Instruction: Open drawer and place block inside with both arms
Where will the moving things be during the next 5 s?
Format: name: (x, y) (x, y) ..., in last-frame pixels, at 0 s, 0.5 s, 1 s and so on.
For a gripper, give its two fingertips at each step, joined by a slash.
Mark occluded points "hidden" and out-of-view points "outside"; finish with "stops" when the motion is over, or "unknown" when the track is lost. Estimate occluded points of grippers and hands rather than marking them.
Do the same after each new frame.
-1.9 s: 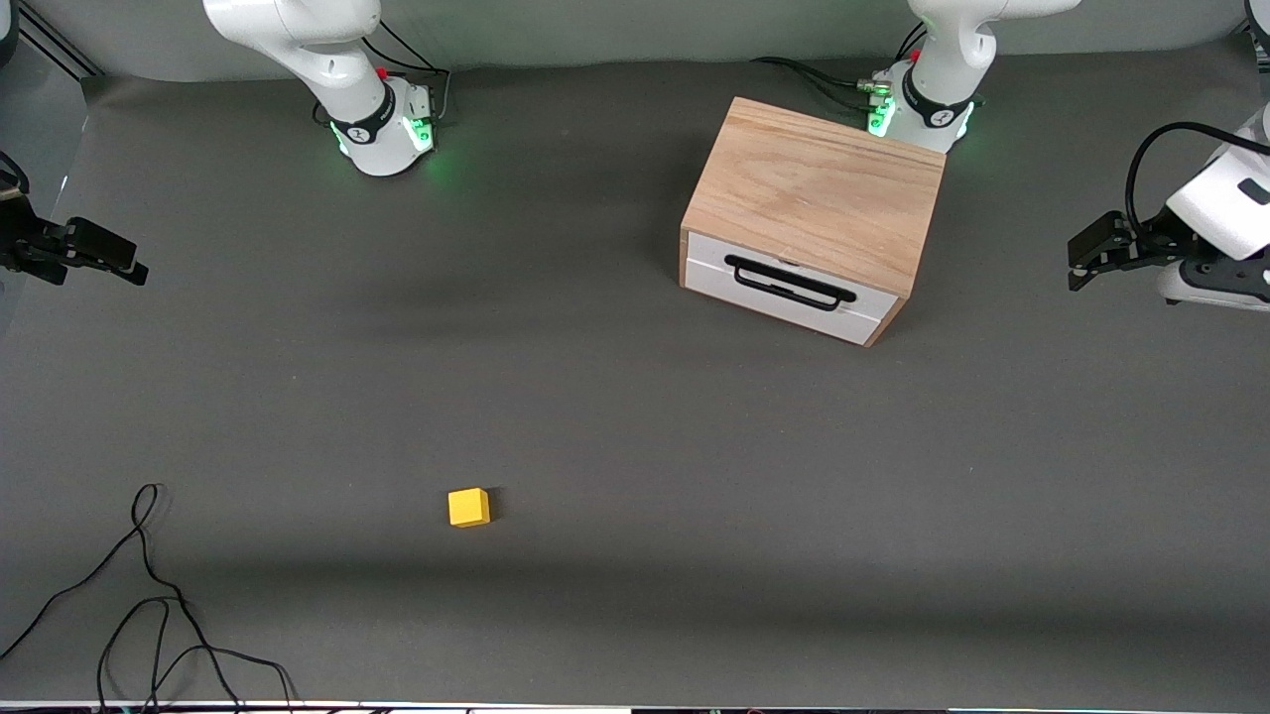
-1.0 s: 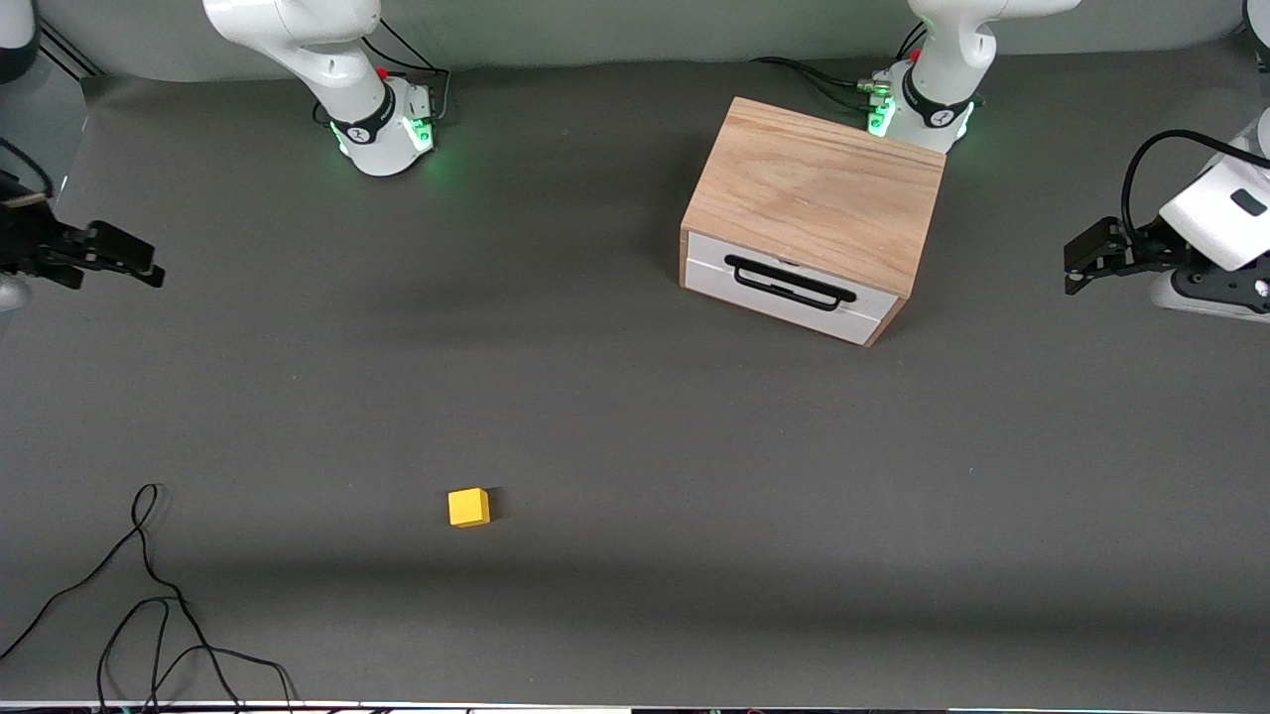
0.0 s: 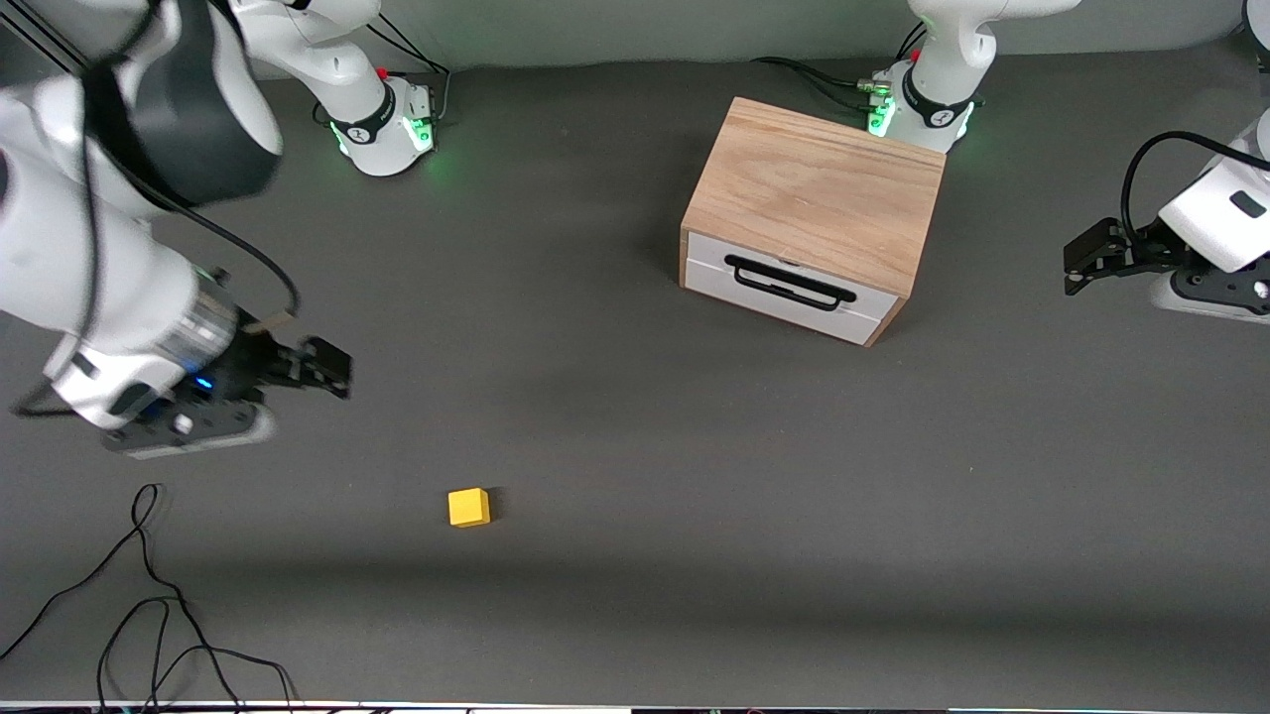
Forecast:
yellow block: (468, 508) (468, 508) (468, 508) (468, 508) (468, 508) (468, 508) (469, 508) (462, 502) (409, 467) (305, 404) (199, 339)
white-fronted wooden drawer: (796, 260) (796, 260) (796, 260) (796, 260) (796, 260) (796, 260) (796, 260) (796, 260) (794, 263) (787, 282) (780, 302)
robot's left gripper: (1072, 288)/(1163, 301) (1070, 284)/(1160, 296) (1054, 280)/(1139, 292) (953, 286)/(1029, 271) (804, 305)/(860, 269) (759, 332)/(801, 291) (755, 330)/(790, 286) (762, 331)/(794, 286) (760, 340)/(789, 294) (741, 380)/(771, 332) (733, 408)/(763, 360)
robot's right gripper: (268, 405)/(347, 394) (340, 446)/(415, 436) (382, 489)/(449, 481) (413, 510)/(473, 503) (432, 516)/(487, 510) (437, 512)/(491, 506) (447, 513)/(486, 509) (450, 512)/(481, 509) (395, 479)/(433, 476) (305, 401)/(348, 398) (170, 338)/(215, 338)

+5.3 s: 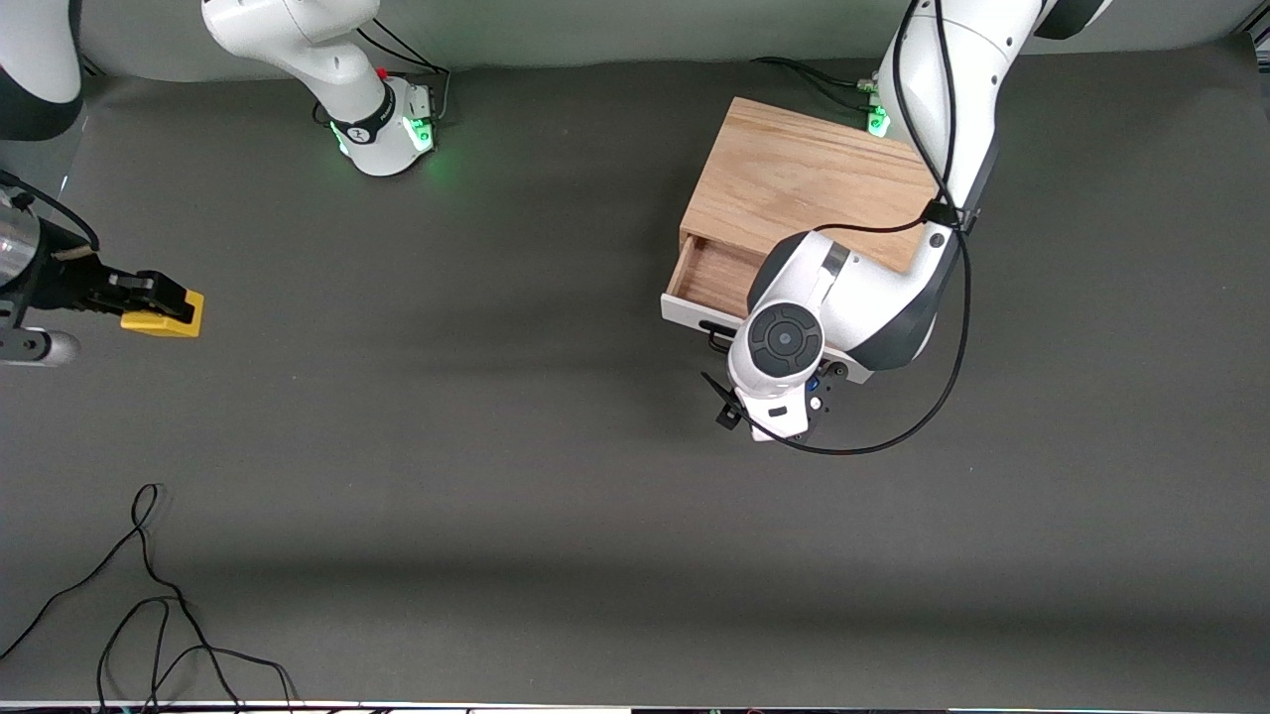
yellow block: (163, 311) (158, 299) (140, 291) (130, 291) (156, 290) (195, 286) (234, 283) (360, 272) (543, 255) (668, 264) (710, 280)
robot's left gripper: (733, 409)/(763, 361) (727, 434)/(760, 386) (762, 429)/(799, 375) (900, 328)/(969, 284) (1042, 309)/(1135, 301) (1103, 317)/(1201, 322) (1128, 249)/(1234, 257) (1099, 235)/(1199, 245) (1092, 251)/(1189, 260) (1112, 228)/(1211, 237) (1100, 232)/(1199, 244)
robot's right gripper: (145, 312)/(187, 314) (140, 293)/(180, 295) (119, 292)/(159, 296) (117, 292)/(156, 296) (121, 292)/(161, 295) (114, 292)/(155, 295) (166, 291)/(208, 293) (338, 254)/(380, 259) (519, 243)/(559, 255) (663, 254)/(699, 267) (696, 283)/(729, 294)

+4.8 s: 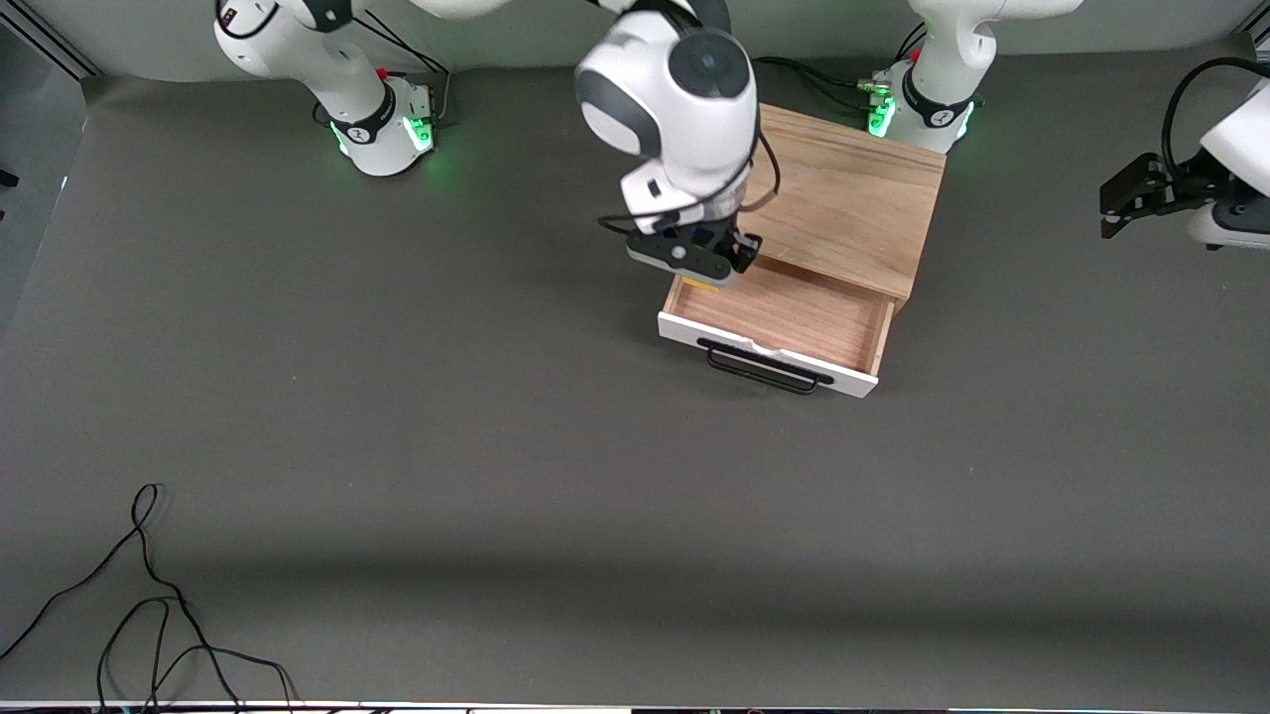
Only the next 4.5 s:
yellow block: (704, 268) (716, 294) stops
robot's right gripper: (685, 263)/(720, 275) (699, 294)/(731, 305) (698, 301)/(729, 313) (692, 295)/(745, 314) (671, 253)/(730, 275) (514, 259)/(585, 282) (241, 293)/(321, 305) (109, 288)/(185, 296) (72, 301)/(143, 309) (71, 298)/(143, 305)

